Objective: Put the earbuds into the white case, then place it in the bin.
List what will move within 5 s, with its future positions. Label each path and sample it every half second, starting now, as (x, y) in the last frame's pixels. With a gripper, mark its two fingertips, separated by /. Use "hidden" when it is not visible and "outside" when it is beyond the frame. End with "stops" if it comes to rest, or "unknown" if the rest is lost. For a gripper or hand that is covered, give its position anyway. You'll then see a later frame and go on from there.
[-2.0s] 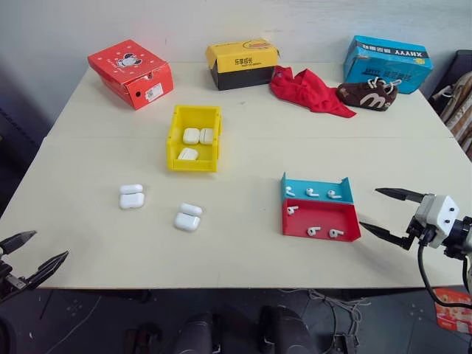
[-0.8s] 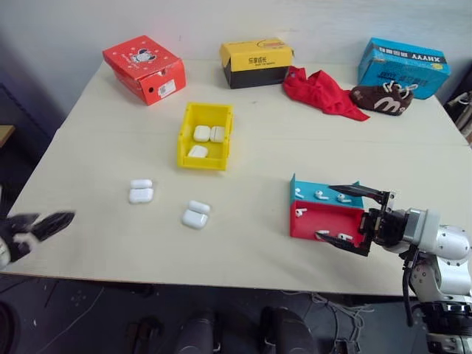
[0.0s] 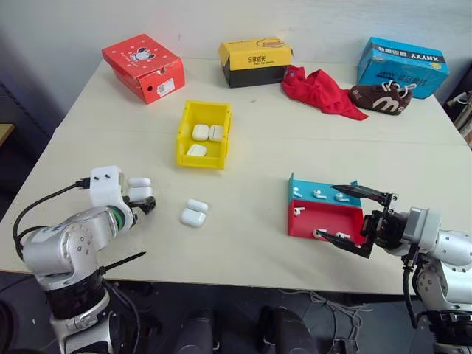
white earbud charging case: (139, 190) (141, 190) (143, 191) (149, 166) (206, 197) (227, 209) (226, 211) (224, 215) (221, 218) (221, 222) (221, 224)
left gripper: (127, 199)/(154, 201) (129, 193)/(157, 193) (133, 195)/(156, 195) (140, 163)/(164, 182) (200, 185)/(219, 222) (222, 195)/(238, 235) (222, 197)/(238, 235) (220, 201)/(235, 238) (218, 204)/(233, 241) (217, 208)/(232, 246) (216, 210)/(232, 249)
right gripper: (331, 187)/(316, 231) (332, 187)/(316, 230) (331, 184)/(313, 229) (353, 187)/(332, 225) (409, 240)/(388, 272) (367, 224)/(356, 253) (344, 225)/(340, 245) (342, 226)/(338, 245) (341, 228)/(336, 246) (341, 226)/(338, 243) (339, 232)/(336, 241)

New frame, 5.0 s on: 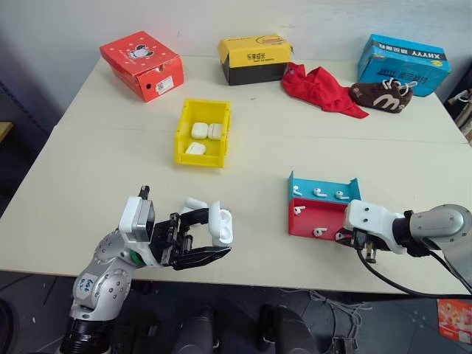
white earbud charging case: (221, 224) (219, 226) (228, 185) (240, 185) (246, 185) (248, 187) (229, 203) (231, 203) (234, 204) (236, 207) (236, 209)
white earbud: (341, 237) (343, 239) (299, 162) (262, 163) (255, 168) (255, 178) (235, 195) (237, 195) (239, 196) (241, 199) (241, 201)
left gripper: (216, 210)/(232, 249) (215, 211)/(229, 250) (222, 174)/(240, 212) (233, 175)/(251, 213) (239, 174)/(257, 212) (241, 175)/(260, 215) (224, 190)/(240, 228) (225, 190)/(243, 227) (228, 191)/(245, 228) (230, 194)/(247, 232) (230, 196)/(247, 234)
right gripper: (339, 232)/(336, 241) (339, 235)/(336, 243) (294, 154)/(291, 169) (257, 154)/(253, 170) (250, 159)/(247, 174) (269, 153)/(263, 203) (435, 226)/(411, 251) (383, 167)/(368, 199) (352, 169)/(346, 189) (341, 182)/(339, 196) (339, 186)/(339, 197)

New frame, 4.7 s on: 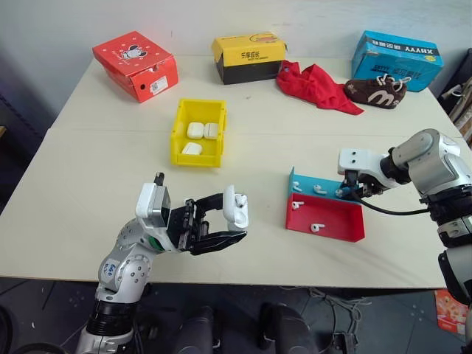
white earbud charging case: (236, 209) (235, 210) (235, 210) (237, 205) (250, 182) (260, 164) (258, 169) (257, 173) (260, 190) (257, 193) (241, 179)
white earbud: (241, 200) (241, 201) (240, 202) (242, 197) (254, 173) (263, 156) (263, 160) (262, 164) hidden hidden hidden
white earbud: (340, 194) (339, 193) (339, 191) (333, 178) (306, 163) (280, 153) (273, 166) (265, 179) hidden hidden hidden
left gripper: (230, 195)/(247, 233) (230, 196)/(246, 234) (230, 197)/(246, 235) (232, 193)/(249, 230) (243, 172)/(263, 205) (252, 156)/(274, 187) (251, 160)/(273, 190) (251, 164)/(271, 194) (258, 179)/(270, 207) (255, 181)/(266, 209) (237, 168)/(250, 194)
right gripper: (340, 187)/(339, 198) (339, 186)/(338, 196) (338, 185)/(337, 194) (332, 172)/(329, 181) (304, 156)/(302, 165) (280, 144)/(277, 153) (278, 161)/(280, 180) (276, 179)/(282, 207) (267, 189)/(269, 202) (287, 188)/(284, 195) (341, 180)/(328, 194)

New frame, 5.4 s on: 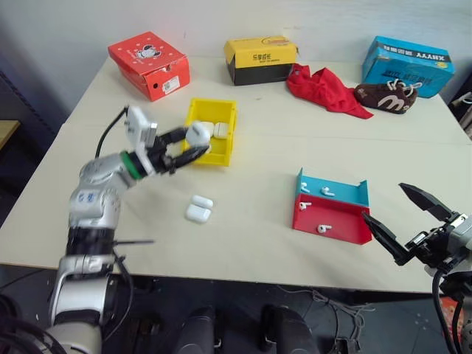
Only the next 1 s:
white earbud charging case: (198, 135) (201, 115) (206, 145)
left gripper: (189, 131)/(209, 148) (192, 113)/(212, 122) (167, 111)/(188, 137)
right gripper: (399, 184)/(362, 212) (412, 179)/(370, 208) (412, 181)/(378, 215)

